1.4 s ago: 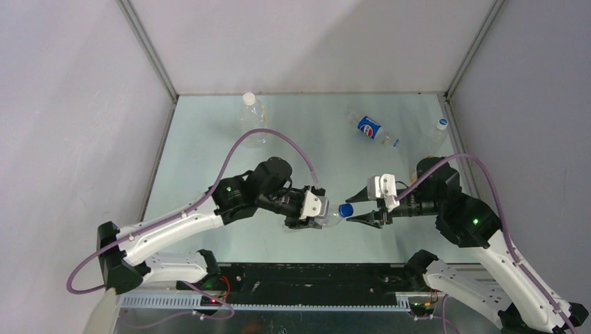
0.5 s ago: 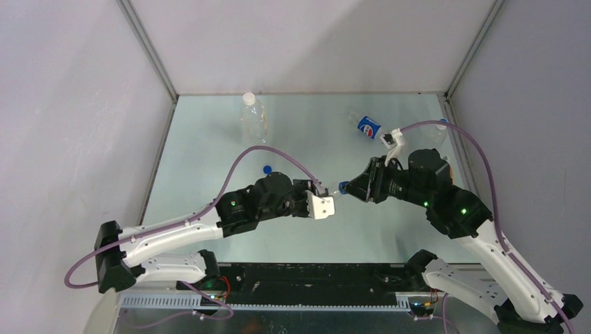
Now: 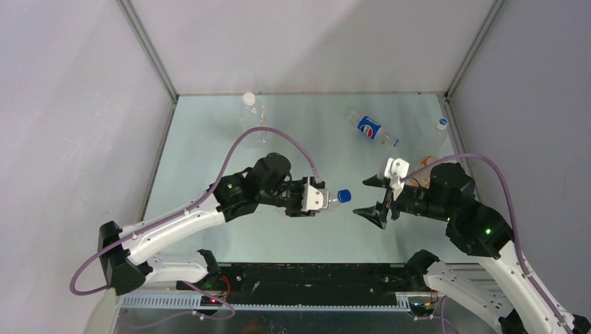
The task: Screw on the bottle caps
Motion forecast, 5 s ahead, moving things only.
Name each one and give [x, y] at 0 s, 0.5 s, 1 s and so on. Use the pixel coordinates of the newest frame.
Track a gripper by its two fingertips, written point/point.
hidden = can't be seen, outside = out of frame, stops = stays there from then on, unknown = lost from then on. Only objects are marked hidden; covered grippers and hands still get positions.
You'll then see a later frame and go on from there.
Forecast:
blue-capped Pepsi bottle: [311, 201] [312, 201] [312, 200] [312, 201] [310, 208] [316, 218] stops
robot's left gripper: [321, 196]/[320, 211] [325, 207]/[322, 222] [325, 208]/[321, 222] [320, 189]/[321, 204] [318, 202]/[317, 217] [326, 213]/[323, 228] [325, 211]/[323, 226] [322, 187]/[326, 201] [316, 190]/[319, 204] [324, 205]/[323, 220] [327, 208]/[325, 223]
robot's right gripper: [353, 208]/[362, 182] [350, 217]/[349, 197] [347, 209]/[347, 204] [342, 191]/[346, 189] [350, 210]/[355, 185] [350, 221]/[348, 201] [345, 212]/[345, 207] [343, 188]/[347, 188] [348, 197]/[358, 179] [347, 217]/[347, 195] [344, 214]/[343, 202]

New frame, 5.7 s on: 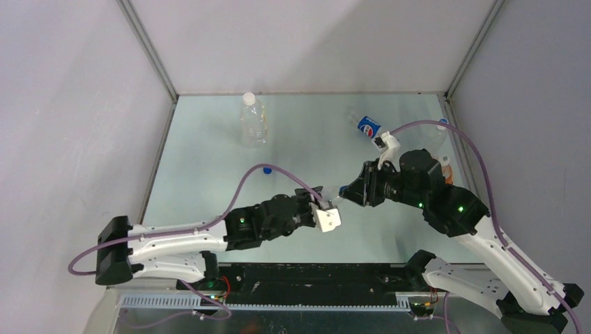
blue-capped Pepsi bottle: [317, 204] [310, 200] [307, 204] [312, 214] [315, 215] [316, 209] [317, 202] [318, 197] [340, 191] [381, 179] [407, 173]
robot's left gripper: [323, 188]/[327, 202] [311, 183]/[317, 197] [319, 202]/[319, 217] [323, 211]/[321, 226] [324, 212]/[322, 226] [322, 200]/[324, 215] [322, 186]/[329, 200] [327, 189]/[334, 203] [310, 176]/[329, 203] [230, 159]/[260, 171] [182, 173]/[215, 169]
robot's right gripper: [341, 191]/[346, 189] [340, 188]/[354, 178] [344, 210]/[352, 183] [342, 215]/[343, 194] [341, 211]/[341, 202] [337, 197]/[342, 192] [335, 183]/[354, 174] [330, 183]/[341, 175] [339, 178]/[346, 174] [390, 155]/[398, 154] [418, 147]/[427, 148]

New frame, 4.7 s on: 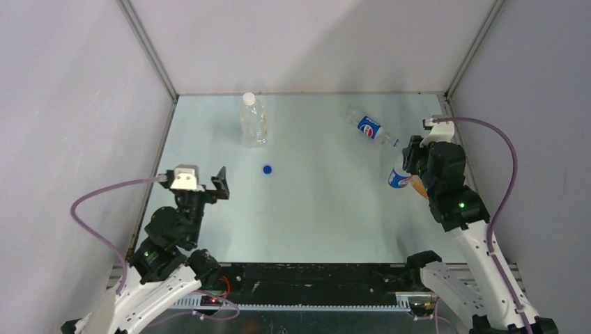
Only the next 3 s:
robot's left gripper: [191, 164]/[224, 166] [179, 175]/[212, 169] [179, 174]/[212, 168] [179, 174]/[212, 168] [181, 173]/[213, 168] [182, 172]/[214, 167] [156, 161]/[190, 153]
robot's right gripper: [407, 149]/[417, 149] [415, 152]/[424, 153] [411, 153]/[421, 154] [405, 154]/[421, 155] [399, 154]/[426, 154] [401, 153]/[432, 154] [433, 155]/[471, 157]

